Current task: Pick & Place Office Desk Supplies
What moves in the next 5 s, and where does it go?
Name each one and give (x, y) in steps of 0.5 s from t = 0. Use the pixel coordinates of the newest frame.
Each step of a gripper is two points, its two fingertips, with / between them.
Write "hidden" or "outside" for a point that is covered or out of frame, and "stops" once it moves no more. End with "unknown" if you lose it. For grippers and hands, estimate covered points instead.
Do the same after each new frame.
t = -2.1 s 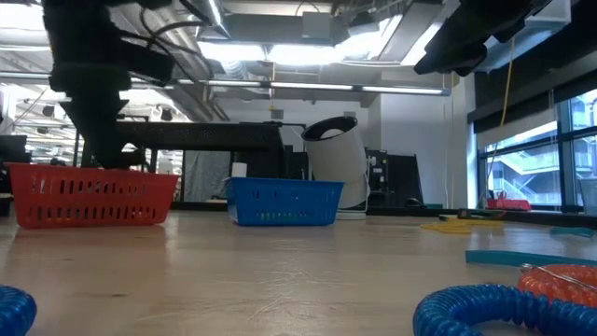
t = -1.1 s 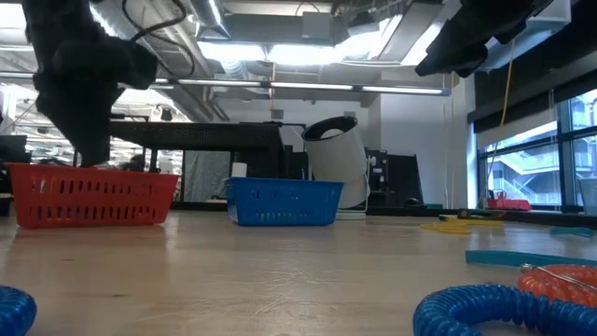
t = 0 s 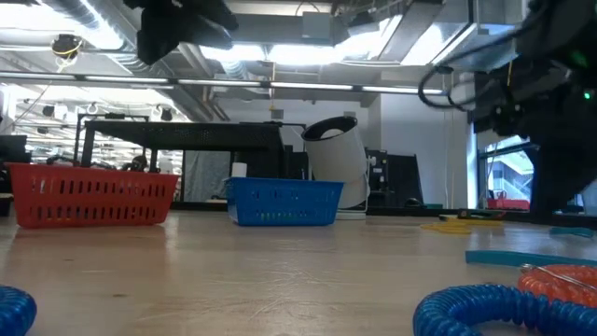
teal rubber band: (572, 231) (572, 231) (568, 231) (496, 185) (419, 58) (369, 18) hidden hidden hidden hidden (363, 45)
robot's left gripper: (232, 48)/(237, 32) (233, 32)/(237, 15) (233, 24)/(238, 9) (235, 34)/(241, 22) (257, 55)/(264, 48) outside outside outside outside outside (364, 41)/(364, 41)
robot's right gripper: (535, 217)/(543, 218) (562, 238)/(571, 237) (566, 238)/(566, 238) (506, 191)/(506, 191) (422, 40)/(422, 41) outside outside outside outside outside outside/(384, 0)

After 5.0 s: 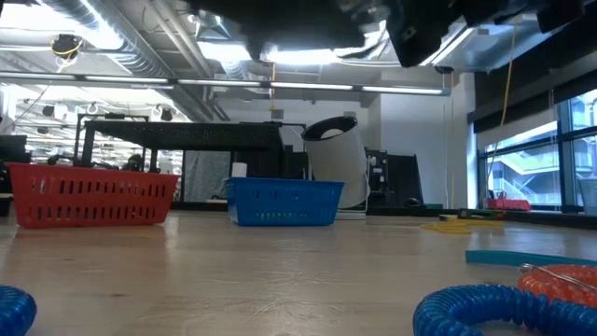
teal rubber band: (363, 45) (205, 106) (119, 158) (104, 161) hidden hidden hidden hidden hidden hidden hidden
blue coil wristband: hidden hidden hidden hidden hidden hidden hidden hidden hidden (588, 189) (403, 75)
robot's left gripper: (364, 41)/(364, 41) (209, 117)/(209, 117) (108, 164)/(109, 164) (84, 171)/(85, 172) (90, 155)/(99, 161) (130, 114)/(140, 114) (175, 56)/(184, 45) (194, 37)/(202, 23) (209, 41)/(220, 29) (221, 42)/(230, 32) outside
robot's right gripper: outside/(384, 0) (395, 47)/(380, 68) (394, 70)/(383, 86) (403, 124)/(402, 131) (429, 150)/(427, 155) outside outside outside outside outside (398, 39)/(397, 41)

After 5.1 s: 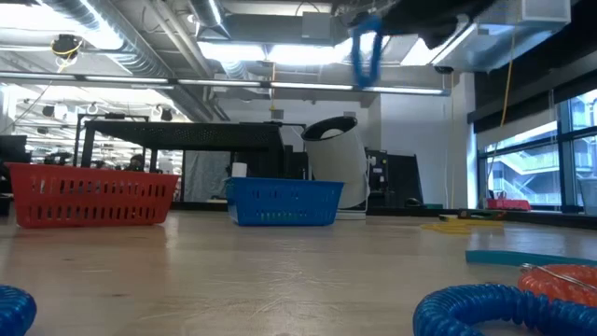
blue coil wristband: (367, 52) (357, 49) (347, 46) (345, 54) (313, 118) (286, 169) hidden hidden hidden hidden hidden
robot's left gripper: outside (313, 14)/(334, 0) (340, 49)/(361, 39) (353, 46)/(356, 44) (317, 119)/(319, 119) (279, 175)/(281, 175) (276, 174)/(283, 175) (301, 128)/(313, 124) (318, 92)/(330, 84) (317, 87)/(329, 80) (321, 71)/(333, 61)
robot's right gripper: (382, 30)/(381, 32) (356, 24)/(355, 25) (355, 24)/(355, 25) (355, 25)/(355, 27) (397, 51)/(389, 67) (475, 108)/(468, 118) outside/(588, 161) outside outside outside outside

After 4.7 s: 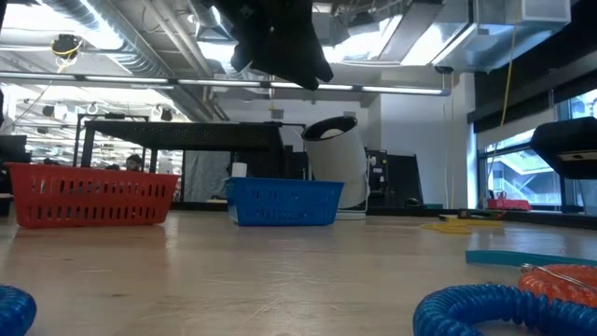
yellow coil wristband with key ring: hidden (576, 167) (411, 25) (400, 22) (389, 19) (382, 25) (388, 22) (342, 92) (278, 157) (273, 178) hidden
robot's left gripper: (317, 87)/(329, 79) (323, 52)/(335, 40) (338, 6)/outside (345, 20)/outside (365, 27)/(390, 0) (375, 36)/(388, 27) (380, 32)/(383, 30) (336, 100)/(338, 99) (271, 164)/(273, 165) (259, 184)/(262, 185) (257, 183)/(264, 185)
robot's right gripper: outside (556, 161)/(553, 160) (404, 8)/(404, 8) outside outside outside outside/(375, 2) outside/(434, 18) (483, 34)/(450, 56) (467, 54)/(446, 69) (508, 120)/(488, 133)

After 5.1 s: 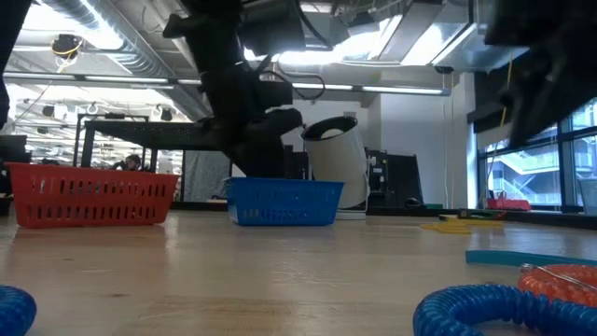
long yellow rubber band: hidden hidden hidden hidden hidden hidden hidden hidden hidden (481, 155) (421, 133)
robot's left gripper: (258, 181)/(265, 183) (282, 150)/(292, 152) (263, 142)/(271, 145) (262, 139)/(269, 143) (265, 138)/(271, 142) (264, 140)/(270, 143) (262, 137)/(267, 139) (260, 132)/(264, 134) (271, 125)/(276, 127) (305, 103)/(312, 100) (336, 68)/(351, 46)
robot's right gripper: (534, 133)/(510, 148) outside outside outside outside outside outside outside (573, 95)/(572, 95) (460, 124)/(460, 124) (408, 111)/(408, 111)

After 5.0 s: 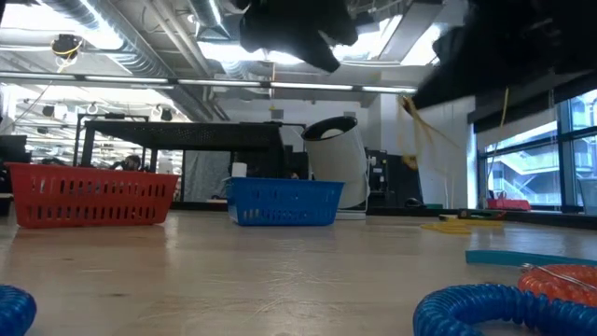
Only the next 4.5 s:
long yellow rubber band: (421, 133) (386, 72) (379, 73) (369, 75) (338, 116) (238, 110) (163, 113) (138, 120) (141, 120) (151, 120)
robot's left gripper: (336, 68)/(351, 46) (352, 57)/(373, 30) (358, 64)/(372, 51) (363, 59)/(363, 59) (352, 64)/(352, 64) (237, 83)/(237, 83) (164, 60)/(164, 60) (145, 67)/(146, 67) (151, 66)/(152, 66) (158, 69)/(158, 69)
robot's right gripper: (408, 111)/(408, 111) (365, 41)/(364, 40) (359, 40)/(358, 39) (355, 45)/(353, 44) (396, 47)/(379, 53) (449, 50)/(428, 60) (455, 78)/(437, 82) (453, 93)/(439, 95) stops

